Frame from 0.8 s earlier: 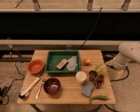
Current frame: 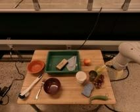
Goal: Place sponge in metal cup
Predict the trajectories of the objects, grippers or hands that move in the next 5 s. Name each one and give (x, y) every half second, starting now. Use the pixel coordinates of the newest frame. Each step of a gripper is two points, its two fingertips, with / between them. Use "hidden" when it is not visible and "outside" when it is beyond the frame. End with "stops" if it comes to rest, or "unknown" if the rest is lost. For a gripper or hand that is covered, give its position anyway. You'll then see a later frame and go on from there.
robot's right gripper: (114, 80)/(105, 67) (114, 80)/(105, 67) (114, 80)/(105, 67) (114, 80)/(105, 67) (114, 79)/(104, 66) (116, 88)/(107, 73) (113, 99)/(102, 84) (107, 101)/(95, 87) (102, 96)/(91, 84) (99, 95)/(88, 83) (97, 94)/(86, 83)

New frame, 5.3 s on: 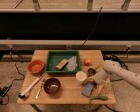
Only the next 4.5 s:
blue sponge: (88, 90) (88, 92) (87, 92) (89, 92) (93, 88) (96, 80) (98, 75) (96, 72) (93, 71) (91, 70)
robot's right gripper: (96, 94)/(85, 83) (92, 92)/(87, 86) (90, 89)/(89, 88) (91, 89)/(90, 89) (96, 86)/(95, 85) (99, 78)/(98, 77) (100, 73)/(100, 72) (98, 70)/(98, 69) (98, 73)/(92, 66) (99, 74)/(90, 63)

